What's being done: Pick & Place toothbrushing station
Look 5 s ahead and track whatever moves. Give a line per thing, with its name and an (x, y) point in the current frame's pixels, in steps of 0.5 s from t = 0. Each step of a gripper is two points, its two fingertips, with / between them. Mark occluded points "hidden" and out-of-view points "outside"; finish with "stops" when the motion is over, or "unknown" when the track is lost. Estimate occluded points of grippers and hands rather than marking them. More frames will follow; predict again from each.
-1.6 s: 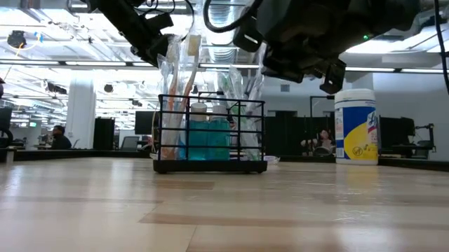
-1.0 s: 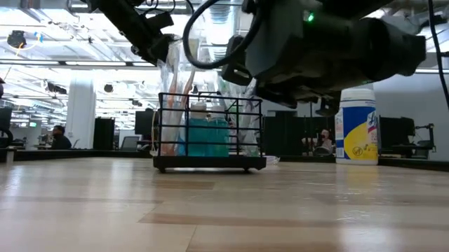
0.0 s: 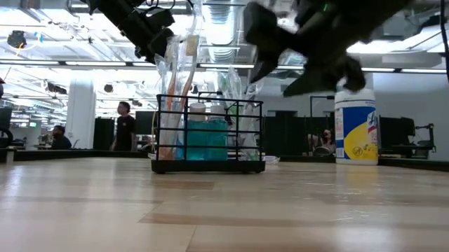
wrapped purple toothbrush: (240, 159) (240, 159) (240, 159) (240, 159) (240, 159) (240, 159) (250, 159) (243, 106) (236, 53) (227, 3) hidden
robot's left gripper: (175, 71)/(178, 71) (189, 71)/(193, 63) (211, 100)/(216, 92) (201, 136)/(203, 131) (203, 146)/(205, 144) (209, 152)/(212, 149) (215, 169)/(217, 167) (220, 161)/(220, 161) (234, 80)/(234, 80) (227, 6)/(227, 5) outside
robot's right gripper: (249, 83)/(280, 97) (282, 0)/(301, 14) outside outside outside outside outside outside outside outside outside

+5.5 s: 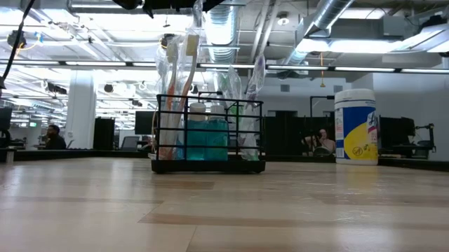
robot's left gripper: outside outside outside outside outside outside (219, 9)/(220, 1) (217, 20)/(219, 14) (231, 8)/(232, 2) (234, 17)/(236, 11) (232, 24)/(234, 19)
robot's right gripper: outside outside outside outside outside outside outside outside outside outside (241, 14)/(241, 14)

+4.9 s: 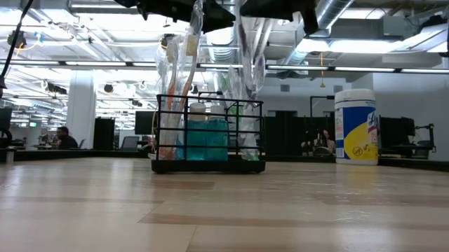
wrapped purple toothbrush: (244, 34) (241, 44) (239, 53) (254, 65) (241, 82) (247, 102) (239, 112) (236, 115) stops
robot's left gripper: (232, 24)/(234, 19) (230, 26)/(232, 22) (230, 27)/(232, 22) (230, 27)/(232, 23) (230, 27)/(232, 23) (228, 32)/(232, 25) (224, 15)/(227, 6) outside outside outside outside
robot's right gripper: (242, 11)/(242, 11) (236, 23)/(236, 23) (234, 35)/(234, 35) (260, 66)/(260, 66) (237, 51)/(237, 53) (239, 18)/(243, 50) outside outside outside outside outside

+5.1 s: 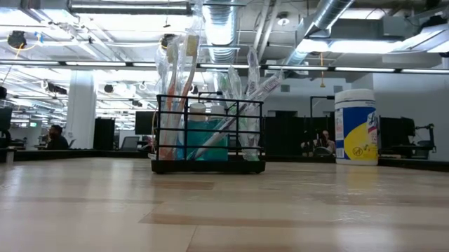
robot's left gripper: outside outside (115, 19)/(104, 4) (113, 45)/(100, 34) stops
robot's right gripper: outside outside (362, 19)/(354, 41) (355, 53)/(346, 67) (352, 59)/(344, 73) (358, 54)/(346, 74) stops

